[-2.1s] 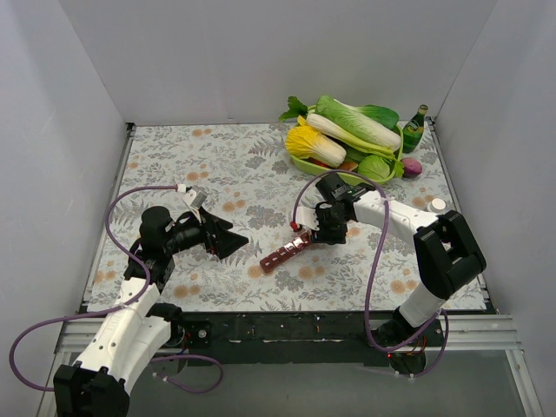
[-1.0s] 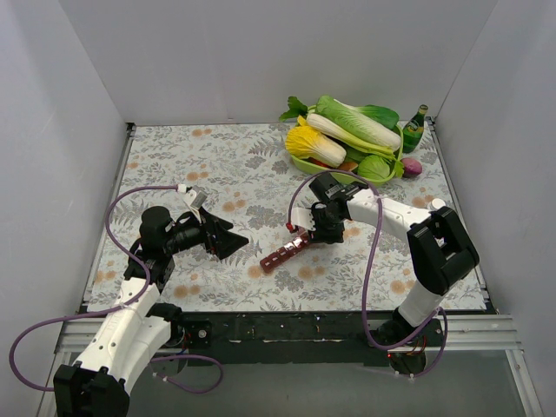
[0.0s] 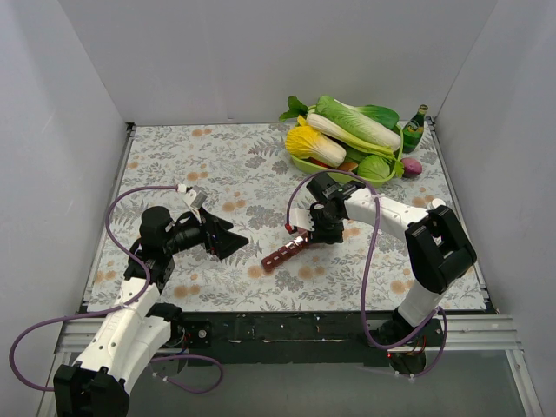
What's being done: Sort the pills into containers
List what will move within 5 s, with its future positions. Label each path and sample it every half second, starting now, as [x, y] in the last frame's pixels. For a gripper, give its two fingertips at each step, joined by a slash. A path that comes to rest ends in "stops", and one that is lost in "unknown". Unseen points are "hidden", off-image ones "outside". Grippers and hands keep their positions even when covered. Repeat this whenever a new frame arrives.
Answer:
clear bottle of yellow pills: hidden hidden hidden hidden hidden hidden hidden [316, 176] [326, 193] [336, 209] [338, 226]
robot's right gripper: [329, 244]/[327, 227] [329, 243]/[326, 227] [329, 244]/[327, 228] [329, 243]/[326, 227] [330, 244]/[327, 228] [326, 244]/[323, 228] [319, 233]/[319, 216] [329, 146]/[336, 124] [354, 143]/[356, 121] [331, 199]/[334, 182] [333, 240]/[334, 223]

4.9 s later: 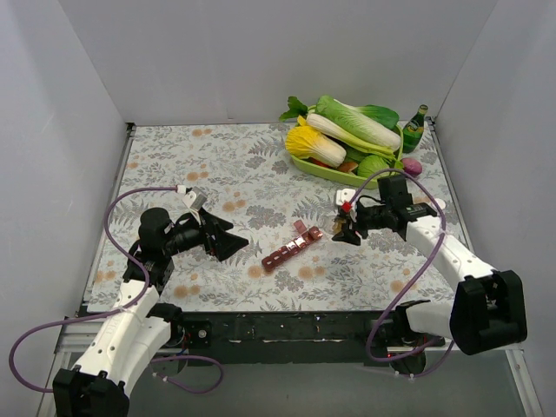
clear bottle of yellow pills: [338, 225] [338, 228] [341, 224] [339, 223] [339, 229] [333, 243] [328, 245] [326, 243] hidden hidden hidden
robot's left gripper: [235, 226]/[249, 241] [265, 244]/[279, 264] [272, 255]/[285, 274] [274, 257]/[280, 268] [270, 257]/[272, 269] [263, 246]/[270, 271] [236, 221]/[259, 242] [231, 221]/[256, 240] [226, 219]/[252, 237] stops
robot's right gripper: [332, 238]/[334, 220] [335, 241]/[335, 224] [340, 236]/[341, 218] [340, 236]/[341, 218] [342, 240]/[342, 223] [339, 257]/[337, 240] [337, 255]/[333, 239] stops

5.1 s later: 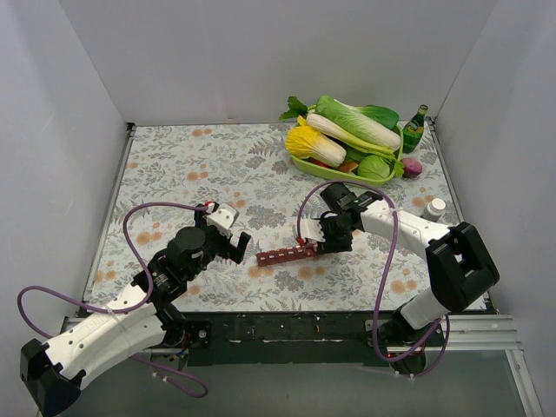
clear bottle of yellow pills: hidden hidden hidden hidden hidden hidden [310, 229] [301, 216] [305, 223] stops
robot's left gripper: [224, 217]/[251, 235] [225, 217]/[251, 235] [225, 217]/[251, 235] [225, 217]/[251, 236] [225, 218]/[252, 236] [225, 218]/[252, 236] [224, 217]/[251, 228] [193, 221]/[217, 209] [186, 233]/[207, 223] [190, 234]/[204, 228] [193, 235]/[202, 230]
robot's right gripper: [334, 252]/[330, 236] [335, 253]/[330, 236] [334, 252]/[330, 235] [334, 251]/[329, 234] [333, 251]/[329, 235] [331, 252]/[327, 235] [318, 242]/[316, 224] [296, 232]/[290, 213] [302, 241]/[295, 221] stops

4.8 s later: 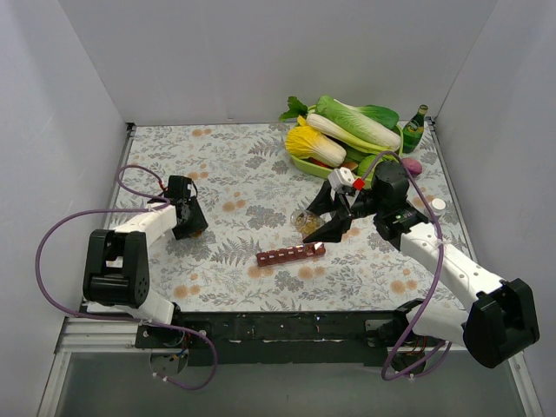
small orange-topped bottle cap: [195, 233] [210, 226] [250, 204] [272, 209] [286, 214] [289, 214] [291, 216] [292, 221] stops
robot's left gripper: [192, 235]/[203, 230] [205, 230]/[214, 226] [252, 199]/[255, 198] [279, 211]/[282, 207] [286, 216]/[290, 211] [287, 215]/[292, 211] [289, 216]/[295, 212] [292, 221]/[297, 219] [288, 220]/[303, 219] [272, 210]/[285, 208] [277, 219]/[297, 214]

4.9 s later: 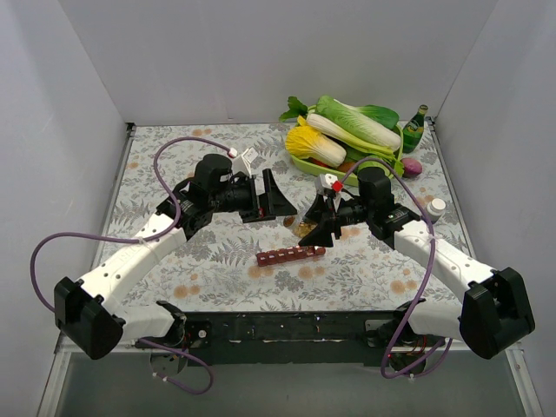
small orange-topped bottle cap: [289, 222] [289, 222] [290, 222] [291, 219] [292, 216] hidden hidden [296, 212] [290, 217] stops
robot's left gripper: [277, 216]/[296, 211] [279, 222]/[299, 218] [278, 223]/[298, 221] [257, 246]/[279, 245] [281, 212]/[297, 214] [293, 218]/[309, 218] [297, 221]/[304, 223] [295, 221]/[306, 238] [281, 221]/[298, 219] [286, 215]/[302, 204] [286, 216]/[296, 210]

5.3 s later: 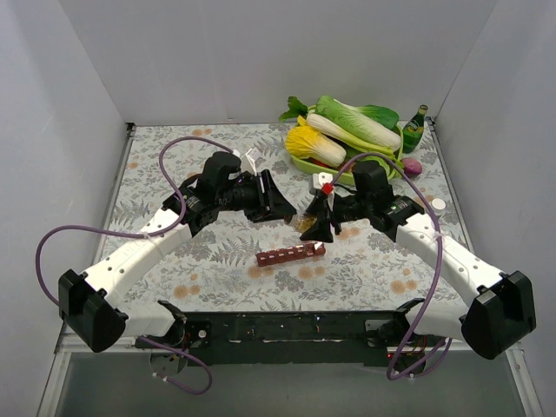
clear bottle of yellow pills: [301, 222] [301, 238] [300, 224] [302, 214] [302, 214] [303, 220] [299, 235] [299, 219] stops
small orange-topped bottle cap: [288, 218] [294, 232] [291, 217] [289, 210] [289, 211] [292, 217] [291, 230] [287, 214] [279, 216] stops
robot's left gripper: [289, 216]/[296, 213] [295, 226]/[298, 233] [279, 207]/[287, 218] [280, 213]/[293, 204] [287, 212]/[297, 205] [292, 217]/[298, 214] [292, 216]/[296, 230] [269, 197]/[281, 202] [272, 215]/[286, 204] [279, 219]/[289, 210] [282, 217]/[288, 213]
robot's right gripper: [299, 238]/[299, 220] [299, 251]/[295, 240] [299, 243]/[295, 229] [298, 226]/[299, 208] [300, 228]/[301, 210] [299, 234]/[300, 217] [296, 250]/[292, 237] [295, 240]/[292, 224] [290, 234]/[290, 215] stops

